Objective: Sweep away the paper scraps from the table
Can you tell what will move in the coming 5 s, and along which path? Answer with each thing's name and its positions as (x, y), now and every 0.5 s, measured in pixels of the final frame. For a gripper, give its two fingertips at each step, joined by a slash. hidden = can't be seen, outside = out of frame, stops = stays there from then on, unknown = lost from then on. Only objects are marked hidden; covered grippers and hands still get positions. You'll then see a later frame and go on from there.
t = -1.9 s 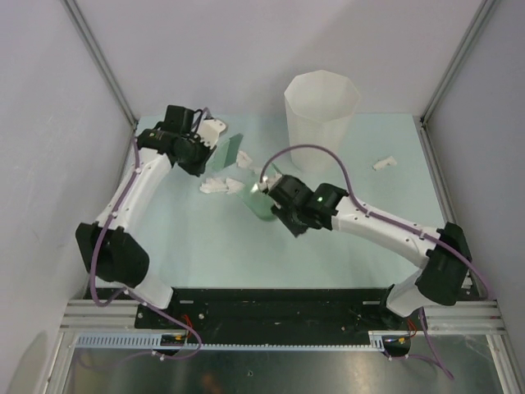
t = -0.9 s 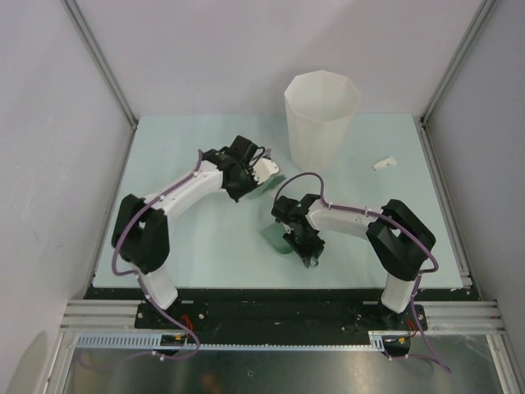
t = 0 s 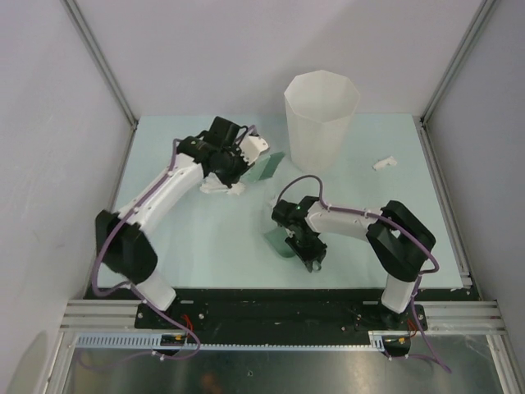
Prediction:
green hand brush: (261, 168) (265, 188) (265, 205) (249, 179) (234, 176) (234, 180) (233, 180) (233, 182) (232, 183) (232, 165) (234, 146)
green dustpan: (286, 239) (293, 244) (294, 235) (287, 227) (289, 189) (306, 124) (344, 77) (344, 66) (345, 52) (309, 119) (274, 204)
white paper scrap 1: (276, 203) (280, 209) (287, 236) (279, 226) (287, 188) (292, 144) hidden hidden hidden hidden hidden
robot's left gripper: (238, 181)/(238, 181) (246, 195)/(246, 195) (247, 216)/(247, 216) (222, 190)/(222, 190) (214, 193)/(214, 193) (213, 196)/(213, 196) (213, 196)/(213, 196) (213, 199)/(213, 199) (212, 200)/(212, 200) (204, 173)/(204, 173) (215, 157)/(215, 157)
robot's right gripper: (311, 270)/(316, 266) (319, 275)/(324, 271) (316, 266)/(321, 262) (308, 260)/(314, 257) (313, 227)/(319, 223) (318, 163)/(325, 160) (369, 118)/(376, 114) (376, 85)/(379, 79) (385, 67)/(388, 61) (319, 118)/(325, 112) (303, 234)/(307, 229)

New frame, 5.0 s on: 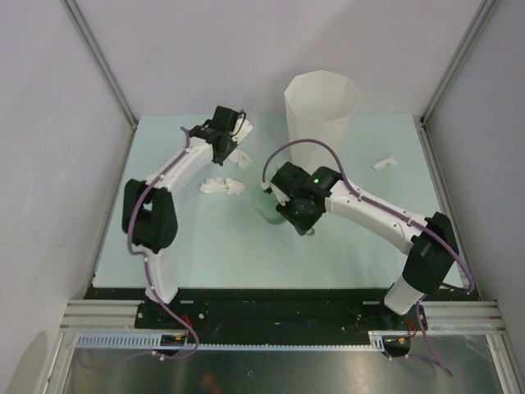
green hand brush: (233, 144) (245, 159) (260, 199) (262, 198) (270, 207) (261, 199) (249, 181) (242, 173) stops
green dustpan: (273, 202) (285, 225) (290, 231) (297, 242) (298, 234) (295, 229) (291, 226) (286, 191) (306, 116) (352, 73) (349, 62)
white paper scrap 2: (240, 158) (258, 169) (278, 208) (279, 211) (286, 225) (289, 228) (285, 223) (283, 189) (303, 117) hidden hidden
robot's left gripper: (214, 157)/(214, 157) (231, 175)/(231, 175) (240, 209)/(240, 209) (238, 201)/(238, 201) (252, 208)/(252, 208) (242, 214)/(242, 214) (225, 193)/(225, 193) (220, 188)/(220, 188) stops
robot's right gripper: (302, 231)/(307, 226) (308, 257)/(313, 253) (314, 262)/(320, 258) (323, 273)/(329, 270) (323, 267)/(328, 264) (313, 262)/(319, 259) (312, 259)/(317, 255) (311, 225)/(317, 221) (318, 157)/(325, 154) (370, 113)/(377, 110) (379, 86)/(382, 80)

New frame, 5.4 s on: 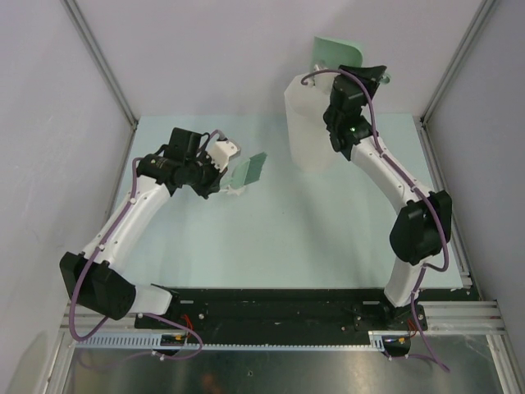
green hand brush: (241, 174) (241, 175) (241, 175) (241, 176) (240, 176) (222, 166) (208, 167) (213, 170) stops
green dustpan: (344, 60) (327, 64) (329, 75) (323, 86) (333, 65) (277, 98) (257, 188) (261, 231) stops
robot's left gripper: (218, 189)/(218, 189) (218, 190)/(218, 190) (217, 190)/(217, 190) (219, 190)/(219, 190) (218, 190)/(218, 190) (204, 182)/(204, 182) (192, 182)/(192, 182) (198, 185)/(198, 185) stops
robot's right gripper: (381, 74)/(383, 68) (368, 57)/(368, 51) (370, 60)/(370, 55) (359, 70)/(358, 65) (373, 56)/(373, 49) (310, 104)/(315, 97) (284, 219)/(288, 214) (289, 261)/(293, 257) (284, 259)/(298, 248) (274, 264)/(296, 246) (285, 262)/(305, 247)

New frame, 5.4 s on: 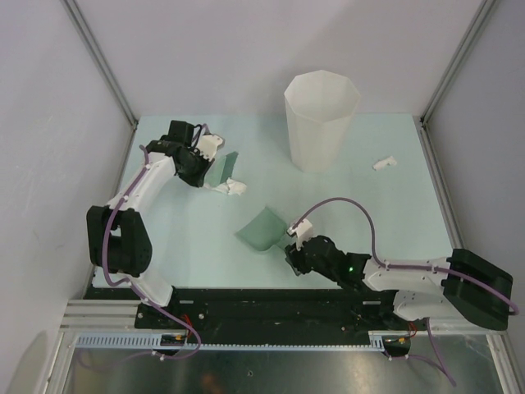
green hand brush: (217, 170) (217, 169) (218, 167) (234, 176) (250, 190) (255, 193) (262, 195) (246, 173) (226, 163) (208, 157) (208, 159)
green dustpan: (265, 231) (265, 229) (268, 227) (279, 224) (277, 226) (276, 226) (274, 223) (267, 221) (304, 149) (340, 77) (346, 56)
white paper scrap 3: (236, 187) (236, 187) (236, 187) (248, 196) (264, 207) (268, 212) (272, 219) (266, 215) (301, 148) (336, 83) (327, 66)
robot's left gripper: (202, 184)/(202, 184) (202, 184)/(202, 184) (203, 179)/(203, 179) (218, 191)/(218, 191) (232, 201)/(232, 201) (228, 201)/(228, 201) (241, 211)/(241, 211) (223, 188)/(223, 188) (190, 174)/(190, 174) (189, 177)/(189, 177) (189, 180)/(189, 180)
robot's right gripper: (286, 259)/(296, 250) (287, 256)/(290, 254) (290, 245)/(294, 242) (300, 251)/(305, 248) (299, 252)/(304, 250) (299, 254)/(304, 251) (298, 248)/(303, 245) (291, 247)/(295, 243) (300, 201)/(306, 197) (352, 115)/(360, 112) (362, 85)/(365, 78)

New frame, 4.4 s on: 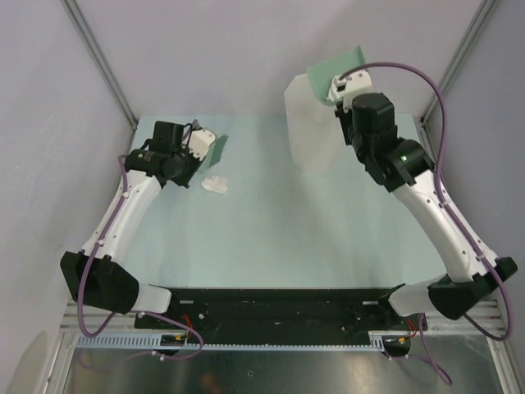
green hand brush: (208, 157) (208, 159) (207, 160) (203, 160) (200, 170) (205, 178) (225, 191) (221, 187) (207, 177) stops
green dustpan: (340, 81) (344, 55) (345, 60) (282, 73) (245, 170) (251, 214) (249, 208) (273, 162) (306, 102) (330, 73) (339, 69)
white paper scrap 3: (337, 86) (327, 66) hidden hidden hidden hidden hidden hidden hidden hidden hidden
white paper scrap 4: (215, 185) (215, 185) (215, 185) (215, 185) (216, 185) (223, 186) (248, 200) (273, 162) (297, 105) hidden hidden
robot's left gripper: (189, 177)/(189, 177) (189, 180)/(189, 180) (189, 181)/(189, 181) (183, 179)/(183, 179) (180, 187)/(180, 187) (190, 194)/(190, 194) (215, 212)/(215, 212) (196, 199)/(196, 199) (188, 195)/(188, 195) stops
robot's right gripper: (350, 120)/(358, 118) (362, 84)/(365, 78) (379, 85)/(380, 78) (311, 103)/(315, 96) (277, 207)/(281, 201) (277, 233)/(281, 229) (274, 227)/(278, 224) (281, 223)/(285, 219) (324, 147)/(331, 143) (360, 105)/(363, 99) (364, 92)/(364, 86)

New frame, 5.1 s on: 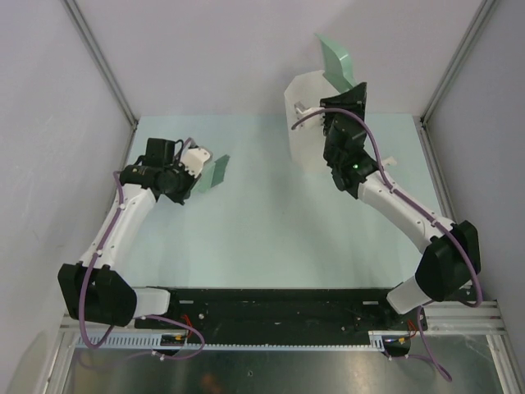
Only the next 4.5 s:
green hand brush: (208, 176) (287, 194) (377, 176) (385, 166) (367, 177) (363, 205) (361, 220) (362, 212) (345, 208) (289, 208)
green dustpan: (340, 68) (444, 7) (468, 29) (469, 44) (449, 52) (434, 58) (430, 64) (427, 69) (420, 75) (380, 87)
white paper scrap 5: (384, 163) (384, 163) (384, 163) (381, 160) (379, 168) (377, 188) (371, 199) hidden hidden (280, 221)
robot's left gripper: (189, 195)/(189, 195) (258, 202)/(258, 202) (359, 177)/(359, 177) (363, 168)/(363, 168) (349, 171)/(349, 171) (334, 199)/(334, 199) (368, 179)/(368, 179) (358, 193)/(358, 193) (320, 209)/(320, 209) (257, 208)/(257, 208)
robot's right gripper: (364, 89)/(364, 84) (445, 63)/(455, 60) (450, 98)/(460, 98) (458, 104)/(469, 104) (437, 115)/(448, 113) (433, 116)/(443, 115) (431, 121)/(441, 119) (430, 125)/(439, 123) (426, 127)/(436, 125) (399, 137)/(407, 134)

